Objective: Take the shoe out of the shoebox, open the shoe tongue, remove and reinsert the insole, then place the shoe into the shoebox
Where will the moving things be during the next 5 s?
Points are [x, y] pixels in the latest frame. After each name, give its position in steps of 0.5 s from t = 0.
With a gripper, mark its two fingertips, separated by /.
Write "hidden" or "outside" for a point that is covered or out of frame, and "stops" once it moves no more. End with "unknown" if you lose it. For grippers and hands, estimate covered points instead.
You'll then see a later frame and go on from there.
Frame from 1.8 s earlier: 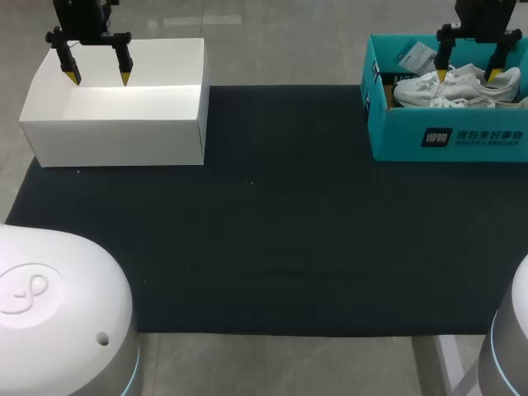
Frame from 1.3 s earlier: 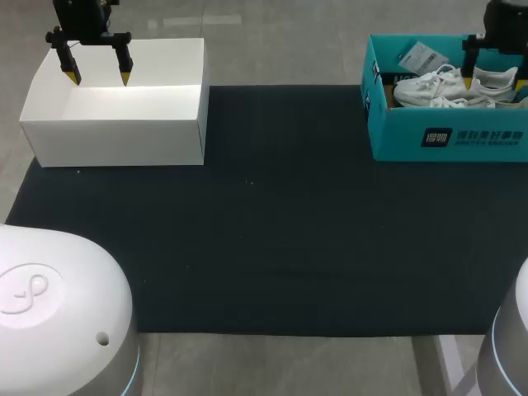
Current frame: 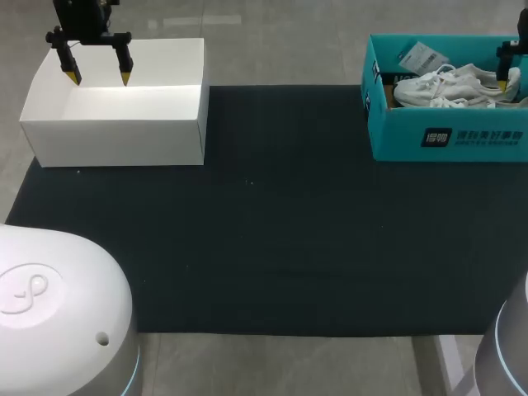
white sneaker: [467, 118] [467, 118] [467, 118] [473, 97] [479, 76] [485, 54] [478, 46] [448, 47] [403, 71] [381, 84] [366, 94]
robot's right gripper: [504, 90]/outside [501, 111]/outside [507, 120]/outside [523, 122]/outside outside outside outside outside [483, 65]/[489, 64] [444, 93]/[450, 92] [446, 93]/[452, 92]

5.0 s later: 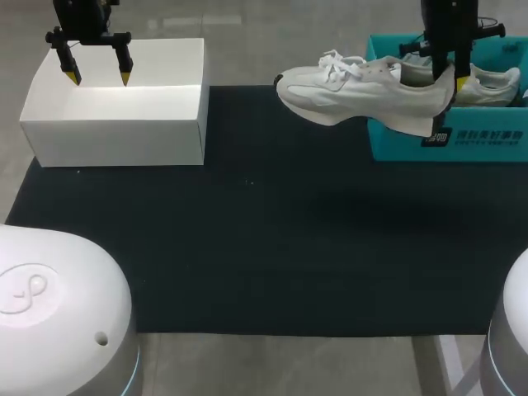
white sneaker: [366, 94] [343, 128] [320, 165] [309, 197] [299, 228] [304, 230] [309, 232] [314, 234] stops
robot's right gripper: [446, 93]/[452, 92] [418, 123]/[423, 122] [401, 147]/[406, 145] [383, 189]/[388, 187] [369, 214]/[374, 213] [372, 225]/[377, 224] [382, 226]/[386, 225] [380, 231]/[394, 226] [354, 197]/[396, 180] [357, 172]/[391, 147] [372, 172]/[387, 142]

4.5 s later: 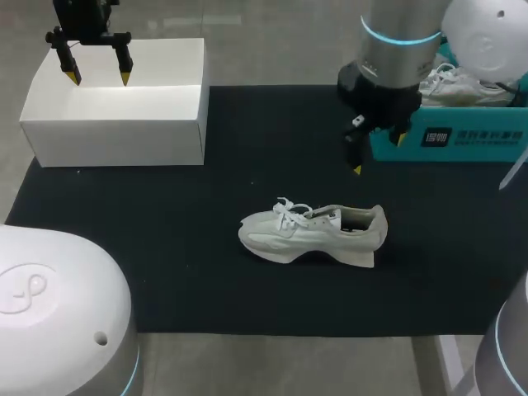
robot's right gripper: [357, 172]/[391, 147] [372, 172]/[387, 142] [388, 172]/[382, 141] [409, 197]/[403, 164] [408, 220]/[406, 185] [409, 223]/[408, 188] [399, 239]/[399, 204] [380, 250]/[381, 215] [365, 258]/[365, 224] [360, 255]/[360, 227] [360, 255]/[360, 227]

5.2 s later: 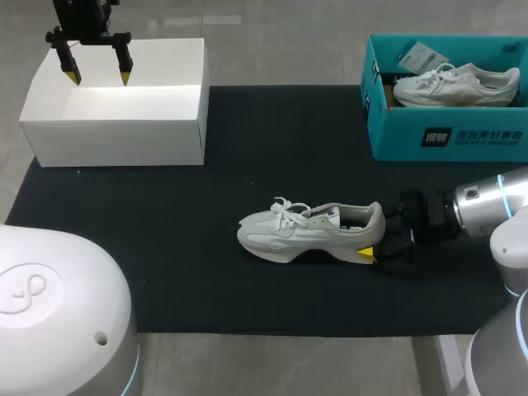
robot's left gripper: [82, 83]/[124, 83] [82, 83]/[124, 83] [88, 83]/[129, 83] [113, 96]/[158, 95] [160, 116]/[207, 113] [201, 137]/[247, 137] [239, 157]/[282, 164] [272, 170]/[316, 178] [293, 190]/[335, 201] [306, 203]/[346, 214] [293, 205]/[332, 218]

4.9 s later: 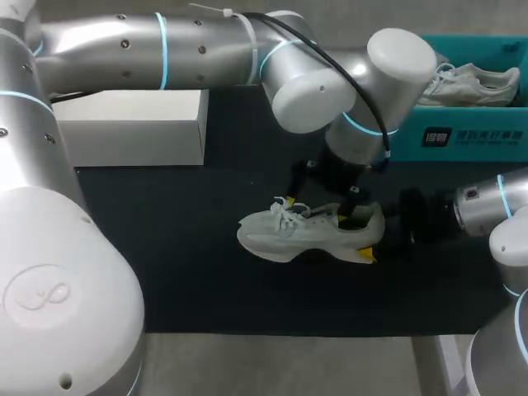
robot's left gripper: [294, 204]/[333, 217] [285, 198]/[324, 209] [292, 195]/[304, 198] [285, 181]/[285, 181] [260, 190]/[260, 190] [241, 208]/[246, 209] [237, 198]/[269, 206] [237, 180]/[266, 199] [261, 142]/[273, 165] [295, 140]/[292, 155] [286, 151]/[286, 151]

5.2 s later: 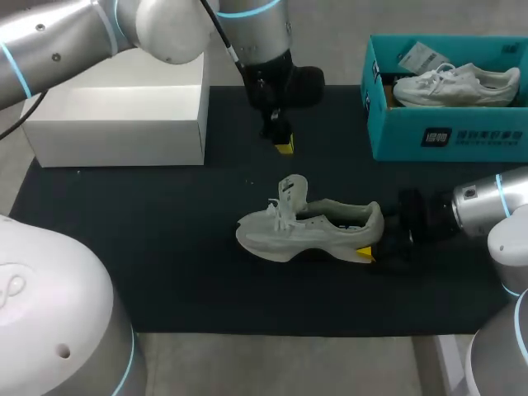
robot's left gripper: [287, 152]/[287, 152] [314, 166]/[314, 166] [326, 179]/[326, 179] [326, 179]/[326, 179] [337, 200]/[337, 200] [346, 222]/[346, 222] [337, 230]/[337, 230] [328, 243]/[328, 243] [330, 242]/[330, 248] [331, 233]/[331, 248] [327, 238]/[327, 239]

